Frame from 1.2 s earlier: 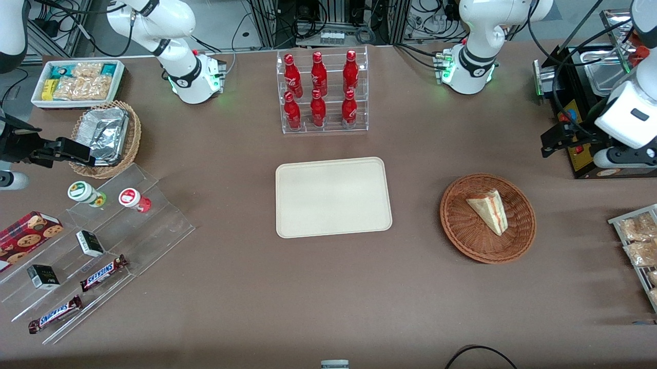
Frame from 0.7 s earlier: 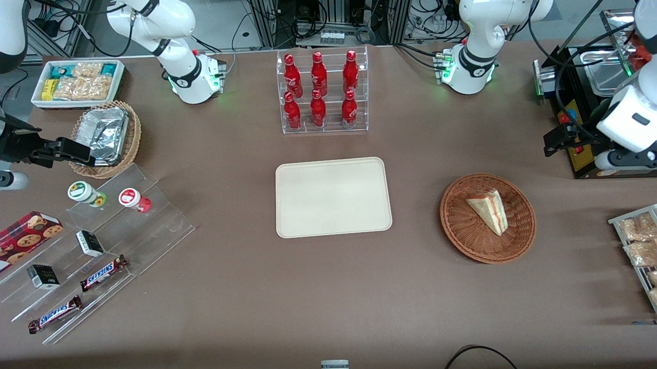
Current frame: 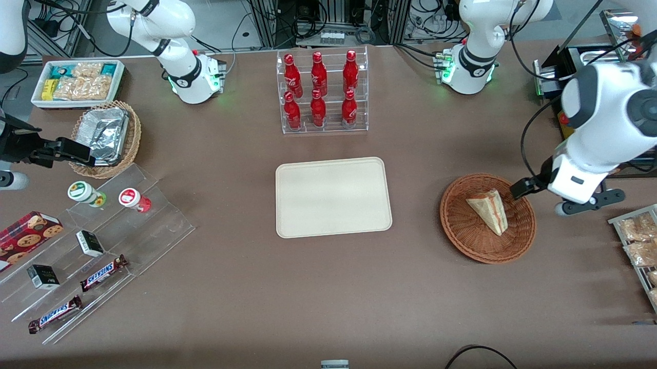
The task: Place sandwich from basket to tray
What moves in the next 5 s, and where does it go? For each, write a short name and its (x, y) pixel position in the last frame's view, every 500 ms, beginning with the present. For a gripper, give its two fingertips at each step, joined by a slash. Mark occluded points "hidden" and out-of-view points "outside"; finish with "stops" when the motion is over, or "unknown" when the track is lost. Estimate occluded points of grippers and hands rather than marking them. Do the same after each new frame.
triangular sandwich: (490, 210) (490, 210) (490, 210) (490, 210) (490, 210) (496, 214) (480, 213) (401, 200) (362, 196) (334, 195) (333, 195)
gripper: (516, 196)/(549, 187) (498, 207)/(522, 192) (486, 205)/(509, 191) (479, 210)/(501, 196) (476, 208)/(492, 199) (486, 208)/(494, 203) (472, 199)/(482, 196) (396, 183)/(402, 181) (346, 187)/(351, 186) (331, 183)/(336, 183) (331, 185)/(335, 185)

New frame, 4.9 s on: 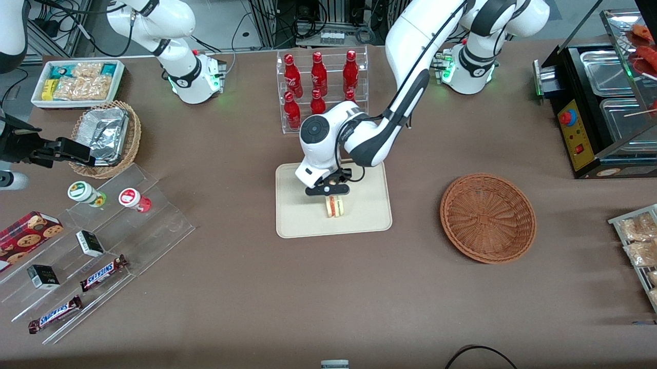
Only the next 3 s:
gripper: (331, 185)/(336, 185) (322, 183)/(340, 182) (320, 182)/(348, 179) (370, 177)/(403, 166) (446, 163)/(485, 152) (521, 150)/(563, 141) (535, 145)/(578, 140)

